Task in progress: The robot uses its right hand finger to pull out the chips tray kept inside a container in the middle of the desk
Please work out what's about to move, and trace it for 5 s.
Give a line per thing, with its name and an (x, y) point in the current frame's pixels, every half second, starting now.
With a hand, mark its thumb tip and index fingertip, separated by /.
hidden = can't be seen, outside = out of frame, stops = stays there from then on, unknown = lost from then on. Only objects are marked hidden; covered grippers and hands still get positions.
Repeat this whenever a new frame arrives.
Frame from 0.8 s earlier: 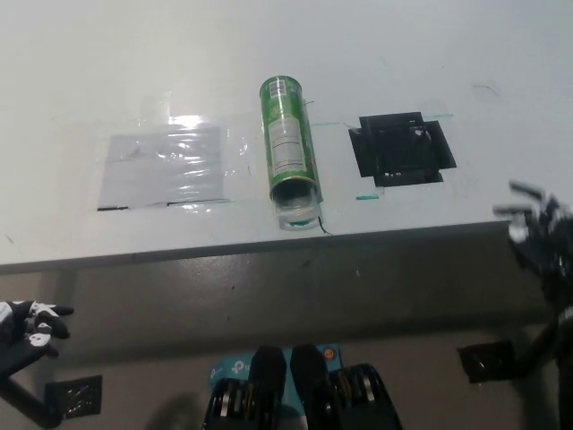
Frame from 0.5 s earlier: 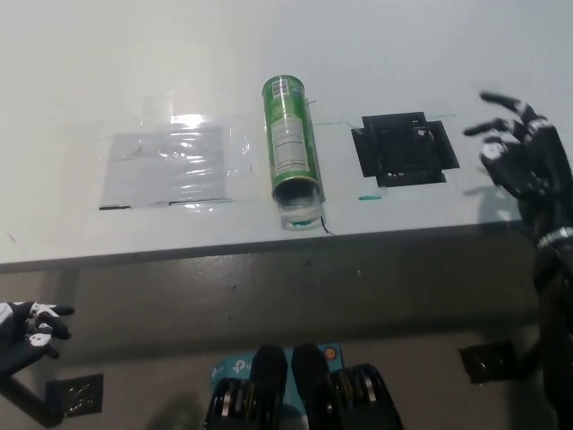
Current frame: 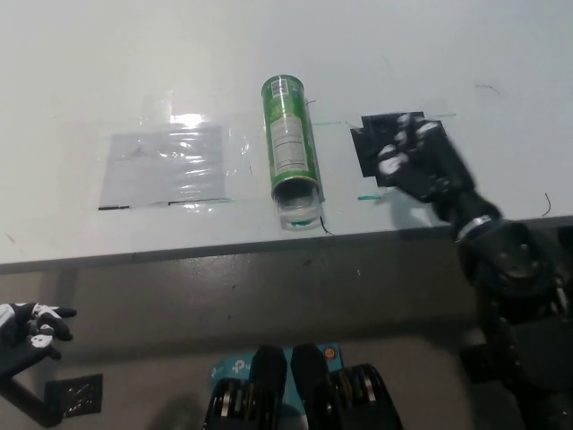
clear plastic chips tray: (292, 167) (292, 167) (292, 167) (292, 167) (292, 167) (292, 167) (291, 168) (291, 173) (296, 180) (299, 186) (304, 200)
left robot hand: (60, 357)/(76, 313) (55, 354)/(71, 309) (49, 348)/(66, 302) (41, 330)/(57, 286) (36, 322)/(53, 279) (37, 323)/(54, 281) (38, 325)/(57, 285) (40, 323)/(59, 283) (40, 320)/(60, 279) (41, 316)/(61, 276) (41, 315)/(61, 275)
right robot hand: (381, 150)/(400, 121) (343, 156)/(337, 136) (315, 163)/(289, 153) (328, 180)/(305, 175) (319, 188)/(290, 190) (317, 190)/(290, 196) (318, 198)/(297, 204) (297, 212)/(272, 219) (308, 229)/(281, 229) (314, 244)/(286, 241) (325, 260)/(297, 255)

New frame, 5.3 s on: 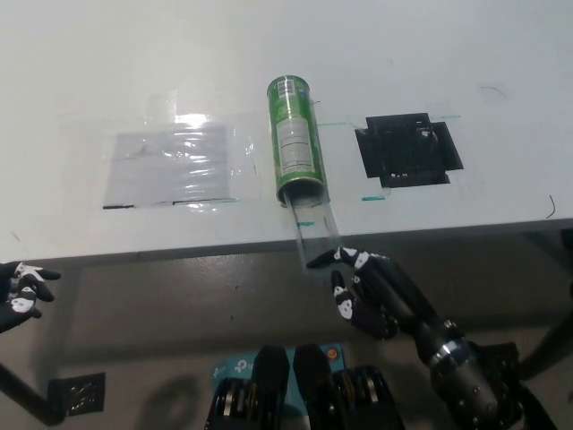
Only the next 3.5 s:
clear plastic chips tray: (308, 212) (318, 245) hidden hidden hidden hidden hidden hidden
left robot hand: (40, 315)/(61, 275) (39, 316)/(61, 277) (39, 321)/(60, 280) (38, 329)/(59, 289) (35, 338)/(58, 298) (40, 348)/(62, 308) (44, 346)/(65, 306) (52, 348)/(73, 307)
right robot hand: (336, 272)/(307, 266) (349, 306)/(321, 304) (352, 309)/(336, 263) (374, 279)/(359, 229) (452, 278)/(450, 226) (506, 290)/(511, 252) (542, 288)/(528, 270) (552, 288)/(535, 273)

